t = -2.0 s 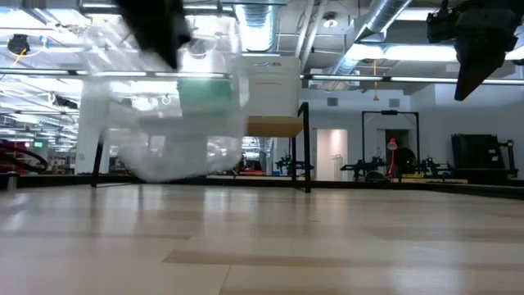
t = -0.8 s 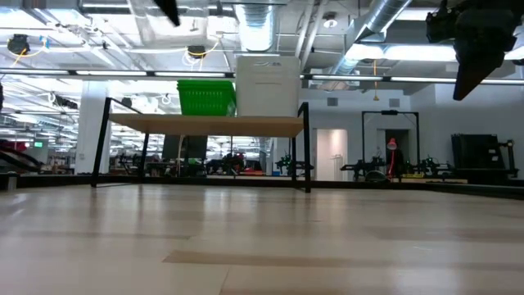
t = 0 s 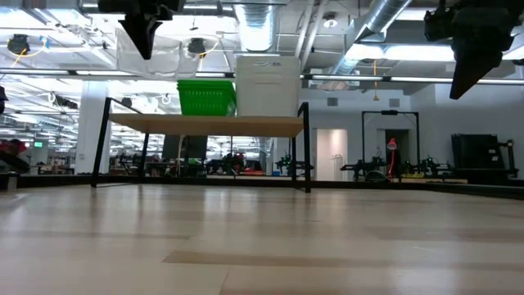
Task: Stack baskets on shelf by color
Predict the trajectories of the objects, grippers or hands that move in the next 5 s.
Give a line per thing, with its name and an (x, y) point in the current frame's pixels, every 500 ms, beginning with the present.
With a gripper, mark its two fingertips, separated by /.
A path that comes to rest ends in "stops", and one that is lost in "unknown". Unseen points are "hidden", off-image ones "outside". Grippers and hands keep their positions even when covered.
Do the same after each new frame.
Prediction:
clear plastic bin: (156, 56) (155, 57) (156, 60) (153, 72) (153, 86) (155, 89) (154, 93) stops
left gripper: (147, 59)/(149, 58) (145, 61)/(147, 61) (148, 62)/(151, 61) (146, 74)/(149, 73) (148, 84)/(151, 84) (151, 85)/(155, 84) (155, 86)/(159, 85) (162, 82)/(166, 80) (170, 70)/(173, 68) (179, 54)/(184, 37) outside

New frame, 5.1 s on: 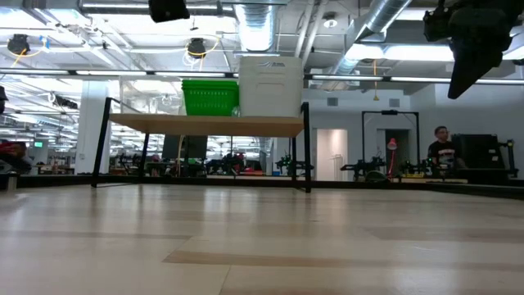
clear plastic bin: hidden hidden hidden hidden hidden hidden hidden hidden hidden (134, 52) (158, 36)

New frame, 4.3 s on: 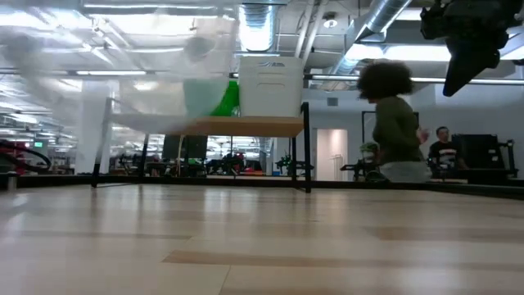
clear plastic bin: (124, 59) (148, 42) (172, 26) (184, 30) (178, 55) (177, 55) (179, 47) (167, 53) (161, 61) stops
left gripper: outside outside outside (183, 40)/(186, 40) (170, 65)/(173, 64) (171, 63)/(174, 63) (175, 49)/(178, 48) (164, 54)/(167, 53) (156, 66)/(160, 66) (154, 70)/(158, 70) (153, 70)/(157, 70)
right gripper: (444, 95)/(449, 96) (442, 94)/(447, 96) (440, 94)/(445, 95) (438, 93)/(442, 95) (436, 93)/(440, 95) stops

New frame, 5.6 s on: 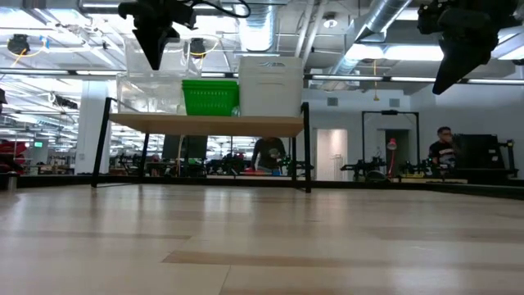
left gripper: (154, 70)/(158, 70) (154, 70)/(158, 70) (154, 70)/(158, 70) (154, 70)/(158, 70) (156, 66)/(160, 66) (158, 58)/(161, 57) (157, 54)/(161, 54) (156, 56)/(160, 55) (153, 60)/(157, 60) (148, 68)/(152, 68) (147, 68)/(153, 68)

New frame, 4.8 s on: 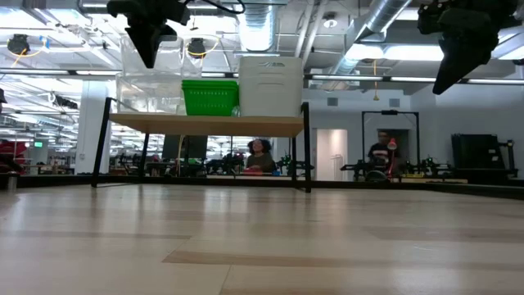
clear plastic bin: (154, 64) (154, 73) (154, 76) (153, 85) (153, 90) stops
left gripper: (148, 68)/(152, 68) (146, 67)/(154, 69) (145, 68)/(153, 69) (148, 57)/(156, 59) (167, 48)/(171, 47) outside outside outside outside outside outside
right gripper: (433, 93)/(438, 94) (433, 93)/(438, 94) (433, 93)/(438, 94) (431, 94)/(436, 96) (417, 93)/(422, 95) (437, 90)/(441, 92) (483, 86)/(487, 89) (509, 87)/(519, 89) (452, 103)/(491, 106) (395, 120)/(464, 123) (349, 133)/(442, 136)

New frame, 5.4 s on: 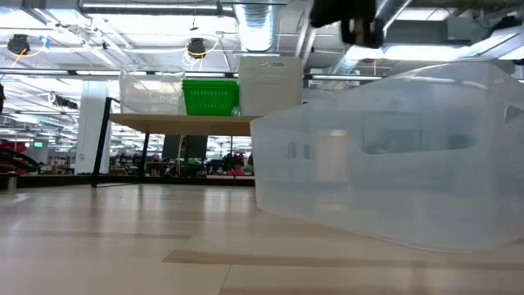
frosted bin with handle slots: (409, 158) (409, 158) (409, 158) (409, 158) (409, 158) (409, 158) (409, 158) (409, 158) (371, 158) (298, 158) (277, 158)
left gripper: outside outside (275, 35)/(286, 21) outside outside outside (237, 88)/(246, 84) (265, 73)/(281, 65) (329, 77)/(347, 66) (269, 79)/(279, 74) (190, 39)/(205, 34)

